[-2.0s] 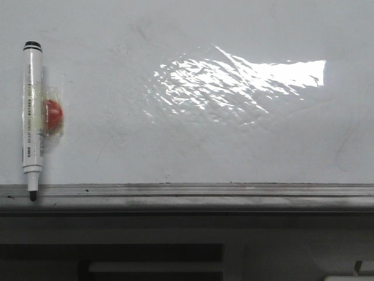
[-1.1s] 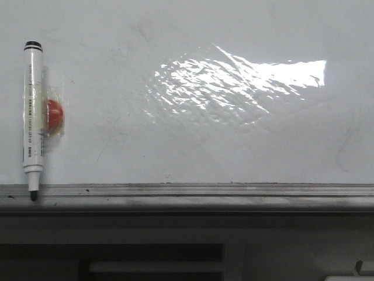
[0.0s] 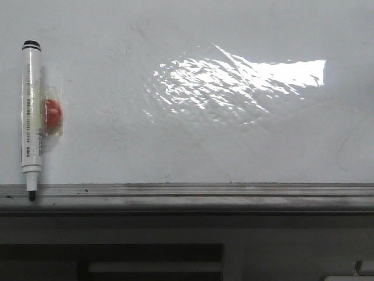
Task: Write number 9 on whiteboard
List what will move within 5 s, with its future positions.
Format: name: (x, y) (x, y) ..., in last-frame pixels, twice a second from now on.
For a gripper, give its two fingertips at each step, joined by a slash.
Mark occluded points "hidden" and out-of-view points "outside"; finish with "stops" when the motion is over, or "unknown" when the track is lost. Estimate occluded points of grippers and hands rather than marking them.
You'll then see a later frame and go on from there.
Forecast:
white marker with taped red magnet: (34, 118) (34, 118) (44, 106) (71, 77) (91, 77) (106, 84) (108, 91) (108, 97) (108, 103) (108, 104) (107, 108)
left gripper: outside outside (49, 128)/(35, 123) (73, 131)/(60, 121) (84, 139)/(72, 123) (91, 149)/(79, 127) (94, 154)/(81, 132) (95, 157)/(82, 135) (95, 160)/(82, 138) stops
right gripper: outside outside outside outside outside (49, 47)/(101, 31) (47, 78)/(109, 56) (48, 91)/(112, 68) (50, 99)/(114, 76) (62, 106)/(114, 86) (83, 105)/(116, 94)

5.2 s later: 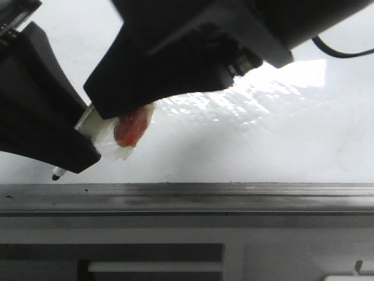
white marker with taped red magnet: (106, 111) (136, 68) hidden hidden (245, 4) (236, 15) (250, 17) (267, 48) (254, 45) (154, 53) (120, 59)
left gripper: (91, 163)/(81, 133) (35, 44)/(39, 4) outside outside outside outside outside outside outside (6, 114)/(28, 88) (48, 121)/(52, 98)
right gripper: (95, 103)/(117, 97) (125, 50)/(149, 47) outside outside outside (231, 12)/(248, 6) (248, 12)/(263, 7) (263, 46)/(280, 40) (250, 44)/(270, 36) (144, 48)/(172, 38) (106, 53)/(138, 42)

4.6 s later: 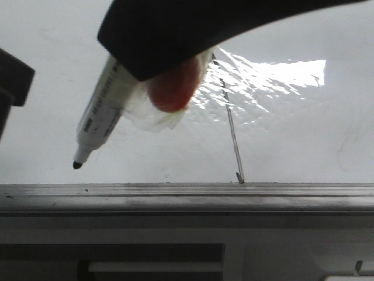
white marker with taped red magnet: (132, 64) (117, 58) (107, 57) (109, 53) (104, 26) (89, 0) (91, 7) (104, 32) (119, 43) (126, 37) (124, 39)
left gripper: (6, 114)/(28, 88) (59, 123)/(58, 101) (88, 134)/(77, 112) (89, 135)/(84, 112) (97, 86)/(88, 75) (102, 27)/(84, 32) (102, 43)/(84, 53) (115, 70)/(96, 74) (131, 81)/(112, 84) (140, 76)/(120, 79) (157, 62)/(112, 76)
right gripper: (120, 59)/(151, 47) (103, 51)/(135, 40) (91, 50)/(125, 39) (90, 55)/(124, 42) outside outside outside outside outside outside outside

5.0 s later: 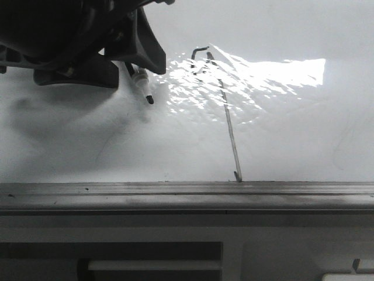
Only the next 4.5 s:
left gripper: (161, 64)/(115, 78) (57, 4)/(30, 0) outside outside outside outside outside outside outside outside

